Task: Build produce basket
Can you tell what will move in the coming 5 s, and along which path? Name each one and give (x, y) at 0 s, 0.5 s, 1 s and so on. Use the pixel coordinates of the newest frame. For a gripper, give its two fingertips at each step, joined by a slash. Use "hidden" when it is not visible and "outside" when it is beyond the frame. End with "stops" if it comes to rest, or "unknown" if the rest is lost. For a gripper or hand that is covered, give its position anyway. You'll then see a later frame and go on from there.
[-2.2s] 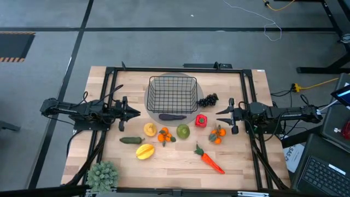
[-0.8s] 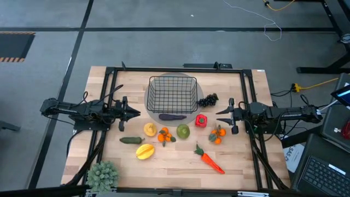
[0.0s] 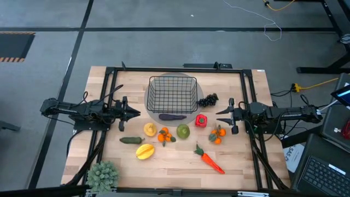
robot's left gripper: (140, 113)/(140, 114) (140, 113)/(140, 114) (140, 113)/(140, 114) (140, 113)/(140, 114) (140, 113)/(140, 114) (140, 113)/(140, 114) (140, 107)/(140, 109) (135, 98)/(135, 99) (139, 103)/(139, 104) stops
robot's right gripper: (216, 119)/(216, 114) (216, 119)/(216, 114) (216, 119)/(216, 114) (216, 119)/(216, 114) (216, 119)/(216, 114) (216, 119)/(216, 114) (216, 117)/(216, 112) (222, 107)/(222, 102) (218, 105)/(219, 101) (216, 118)/(218, 114) (215, 125)/(218, 122)

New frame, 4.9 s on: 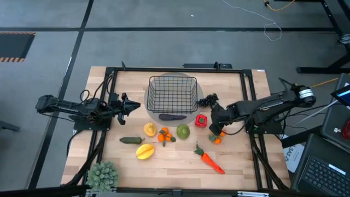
tangerine cluster with leaves: (218, 135) hidden hidden hidden hidden hidden hidden hidden hidden hidden (209, 120)
robot's right gripper: (215, 124)/(218, 121) (216, 131)/(219, 128) (217, 134)/(219, 130) (217, 134)/(220, 131) (219, 133)/(222, 130) (220, 131)/(224, 127) (222, 132)/(225, 129) (221, 131)/(224, 128) (222, 133)/(225, 131) (223, 131)/(223, 131) (212, 121)/(212, 121)

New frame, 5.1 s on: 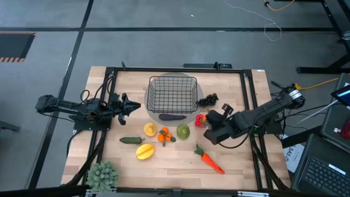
tangerine cluster with leaves: (209, 120) (196, 97) (189, 90) (181, 94) (180, 93) (179, 92) (176, 92) (172, 93) (167, 94) stops
robot's right gripper: (209, 119)/(209, 118) (197, 99)/(197, 99) (190, 92)/(190, 92) (183, 94)/(183, 94) (183, 91)/(183, 91) (181, 91)/(181, 91) (175, 92)/(175, 92) (173, 91)/(175, 86) (189, 89)/(192, 84) (208, 108)/(211, 103) (202, 124)/(204, 119)

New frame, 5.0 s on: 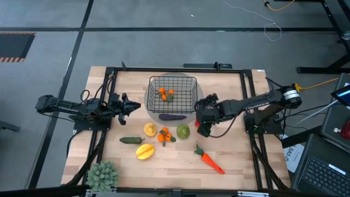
red bell pepper: (201, 121) (201, 121) (201, 121) (201, 121) (201, 121) (201, 122) (196, 125) (192, 128) (183, 123) (178, 105) (182, 98)
robot's left gripper: (141, 105)/(141, 106) (141, 105)/(141, 106) (141, 107)/(141, 108) (142, 116)/(142, 117) (142, 122)/(142, 123) stops
robot's right gripper: (202, 124)/(204, 119) (201, 122)/(204, 117) (200, 123)/(203, 118) (200, 123)/(203, 118) (200, 123)/(203, 118) (201, 123)/(203, 121) (201, 122)/(202, 121) (197, 127)/(197, 127) (186, 125)/(186, 125) (181, 107)/(181, 106) (187, 93)/(187, 93)

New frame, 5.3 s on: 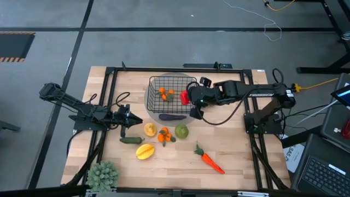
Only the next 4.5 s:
robot's right gripper: (190, 99)/(191, 98) (190, 99)/(190, 97) (189, 98)/(189, 97) (189, 98)/(189, 97) (189, 98)/(189, 97) (189, 97)/(189, 95) (188, 96)/(190, 90) (213, 87)/(216, 82) (224, 82)/(228, 78) (208, 102)/(209, 98)

